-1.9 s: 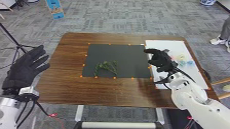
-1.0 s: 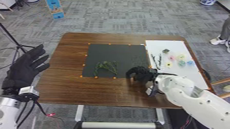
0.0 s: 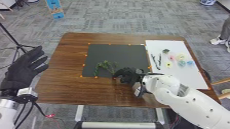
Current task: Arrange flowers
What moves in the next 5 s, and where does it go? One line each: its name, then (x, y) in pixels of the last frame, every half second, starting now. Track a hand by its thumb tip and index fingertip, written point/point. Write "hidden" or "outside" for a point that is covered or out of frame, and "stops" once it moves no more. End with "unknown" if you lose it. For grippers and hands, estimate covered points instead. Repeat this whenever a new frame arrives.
right hand: (121, 81)/(114, 77) (121, 83)/(113, 79) (121, 80)/(113, 76) (121, 71)/(114, 63) (119, 67)/(111, 58) (114, 72)/(105, 64) (111, 74)/(101, 68) (112, 74)/(103, 67) (112, 74)/(104, 66) (113, 74)/(107, 67) (114, 73)/(110, 67)

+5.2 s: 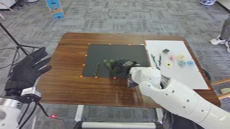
dark V-shaped stem: (157, 62) (157, 62) (157, 62) (157, 62) (157, 62) (157, 62) (156, 62) (151, 65) (142, 68) (135, 69) (132, 69)
right hand: (115, 72)/(111, 68) (114, 72)/(110, 67) (109, 67)/(106, 59) (149, 64)/(141, 59) (164, 64)/(155, 61) (161, 66)/(154, 64) (157, 69)/(153, 67) (150, 71)/(148, 70) (142, 74)/(139, 73) (135, 75)/(132, 74) (132, 76)/(128, 74)

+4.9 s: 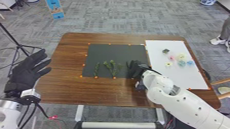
white flower with dark centre: (169, 64) (169, 64) (169, 64) hidden hidden hidden hidden (146, 64) (117, 64) (87, 64) (86, 64)
left hand: (51, 69)/(51, 60) (51, 69)/(51, 60) (51, 69)/(51, 60) (50, 68)/(49, 60) (49, 67)/(48, 59) (48, 65)/(47, 56) (47, 63)/(45, 54) (48, 59)/(46, 50) (57, 51)/(57, 41) (65, 42)/(67, 33) (69, 39)/(70, 30)
right hand: (132, 76)/(128, 74) (132, 76)/(127, 74) (136, 74)/(131, 70) (148, 71)/(146, 62) (158, 69)/(157, 56) (156, 68)/(155, 58) (154, 67)/(153, 60) (147, 67)/(146, 61) (118, 66)/(115, 60) (89, 65)/(85, 59) (88, 65)/(83, 60)

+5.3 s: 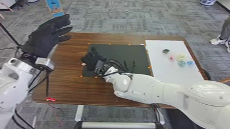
white flower with dark centre: (85, 64) (87, 65) (88, 66) (90, 67) (89, 67) (88, 69) (89, 71) stops
left hand: (71, 37)/(73, 28) (71, 35)/(72, 26) (71, 34)/(72, 25) (70, 33)/(72, 23) (69, 34)/(71, 25) (69, 35)/(71, 27) (70, 37)/(71, 28) (67, 39)/(68, 30) (63, 48)/(64, 39) (61, 58)/(61, 49) (60, 61)/(60, 52)
right hand: (87, 66)/(82, 61) (88, 66)/(84, 61) (89, 66)/(85, 61) (90, 67)/(87, 62) (90, 67)/(86, 63) (89, 69)/(85, 64) (89, 70)/(84, 63) (95, 62)/(93, 49) (131, 57)/(135, 42) (176, 60)/(184, 48) (179, 67)/(186, 58)

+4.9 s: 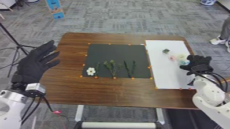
pale teal flower: (182, 63) (182, 63) hidden hidden (162, 58) (128, 53) (110, 56) (105, 53) (100, 50) (99, 51) (97, 53)
left hand: (60, 61)/(60, 52) (60, 61)/(60, 52) (59, 60)/(59, 52) (58, 60)/(58, 51) (59, 59)/(59, 50) (65, 55)/(65, 47) (72, 49)/(72, 41) (75, 46)/(76, 38) (79, 43)/(79, 35) (81, 40)/(82, 31) (82, 38)/(83, 29)
right hand: (180, 67)/(188, 58) (176, 66)/(181, 58) (179, 66)/(182, 58) (178, 66)/(181, 59) (161, 61)/(161, 54) (129, 56)/(126, 49) (111, 59)/(108, 52) (106, 56)/(103, 49) (101, 53)/(97, 46) (100, 54)/(96, 46) (97, 56)/(93, 48)

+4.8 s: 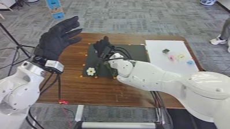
pale teal flower: (98, 52) (95, 55) (96, 56) (97, 57) (98, 58) (98, 61) stops
pink flower: (172, 58) (172, 58) (172, 58) (172, 58) (172, 58) (172, 58) (172, 58) hidden hidden hidden (168, 56)
left hand: (82, 39)/(82, 30) (82, 38)/(83, 29) (82, 38)/(83, 29) (81, 38)/(82, 29) (80, 39)/(81, 30) (77, 43)/(77, 34) (72, 50)/(73, 42) (70, 56)/(70, 48) (69, 58)/(69, 50) stops
right hand: (98, 55)/(95, 47) (96, 57)/(91, 50) (97, 58)/(92, 50) (98, 58)/(93, 50) (97, 58)/(91, 49) (97, 52)/(92, 38) (118, 47)/(117, 30) (160, 55)/(163, 42) (167, 57)/(171, 47) (167, 57)/(169, 49) (166, 58)/(168, 52)

